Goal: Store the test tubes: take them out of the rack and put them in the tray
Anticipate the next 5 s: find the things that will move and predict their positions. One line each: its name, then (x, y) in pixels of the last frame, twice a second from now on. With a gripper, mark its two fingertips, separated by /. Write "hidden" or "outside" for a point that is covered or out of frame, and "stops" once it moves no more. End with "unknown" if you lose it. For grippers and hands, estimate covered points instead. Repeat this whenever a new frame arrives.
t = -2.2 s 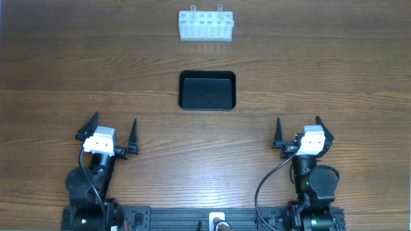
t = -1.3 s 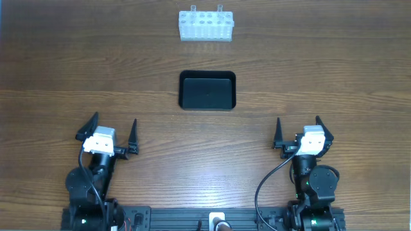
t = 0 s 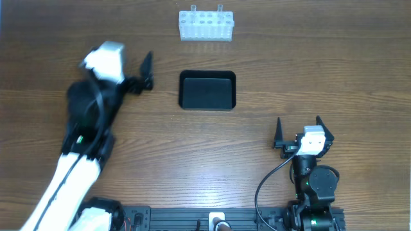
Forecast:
left gripper: (103, 45)/(151, 52) (130, 33)/(171, 38) (157, 22)/(192, 25) (179, 13)/(208, 14) (181, 14)/(209, 15) (183, 14)/(209, 15) (186, 15)/(205, 16) (190, 16)/(202, 16) (192, 16)/(199, 16) stops

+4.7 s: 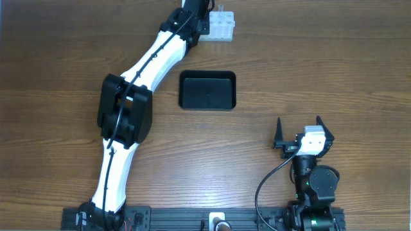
clear test tube: hidden hidden hidden hidden (193, 80) (189, 84) (186, 87) (189, 91) stops
left gripper: (192, 16)/(198, 16) (192, 13)/(198, 13) outside outside (191, 69)/(196, 69) (187, 72)/(193, 73) (185, 76)/(191, 77) (184, 76)/(194, 78) (180, 66)/(193, 67) (182, 24)/(199, 25) (187, 7)/(204, 8)

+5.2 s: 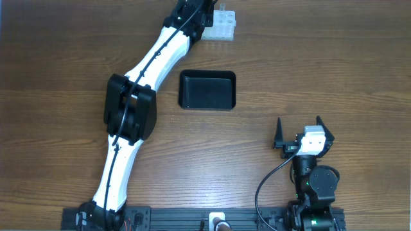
clear test tube: hidden hidden hidden hidden hidden hidden (188, 27) (200, 81) (197, 86) (195, 88) (194, 90)
left gripper: (189, 8)/(205, 10) (188, 7)/(203, 8) (190, 7)/(202, 8) (193, 8)/(200, 8) (193, 8)/(199, 8) outside (182, 16)/(188, 15) (197, 69)/(203, 69) (194, 74)/(200, 74) (192, 75)/(198, 75) (191, 76)/(198, 77)

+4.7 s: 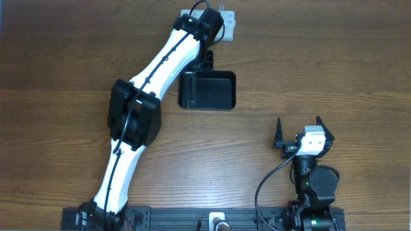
left gripper: (191, 76)/(197, 76) (190, 76)/(200, 77) (183, 41)/(201, 42) (83, 4)/(128, 5) (78, 55)/(124, 58) (87, 101)/(130, 108) stops
right gripper: (279, 117)/(318, 116) (279, 117)/(318, 116) (279, 117)/(318, 116) (279, 117)/(318, 116) (279, 117)/(318, 116) (279, 118)/(318, 116) (280, 118)/(320, 115) (283, 117)/(323, 114) (287, 111)/(330, 111) (300, 84)/(342, 87) (274, 33)/(309, 26)

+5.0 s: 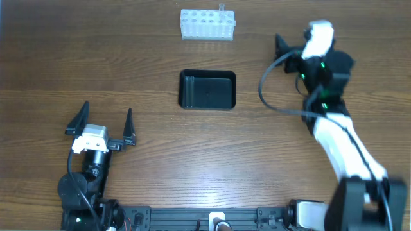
right gripper: (277, 34)/(313, 28) (225, 24)/(254, 9) (221, 20)/(249, 11) (216, 16)/(245, 12) (213, 15)/(240, 14) (212, 17)/(235, 15) (217, 17)/(228, 15) (218, 17)/(226, 16) stops

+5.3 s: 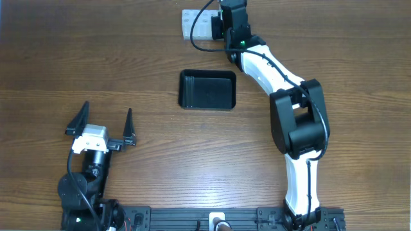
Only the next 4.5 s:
clear test tube: hidden hidden hidden (215, 83) (213, 87) (213, 91) (215, 93) (209, 93) (203, 94) (203, 94)
right gripper: (219, 17)/(225, 16) (231, 4)/(237, 4) (226, 28)/(232, 27) (216, 60)/(222, 60) (211, 76)/(216, 77) (211, 79)/(217, 80) (213, 81)/(220, 81) (212, 68)/(224, 68) (217, 13)/(232, 12) (218, 9)/(232, 8)

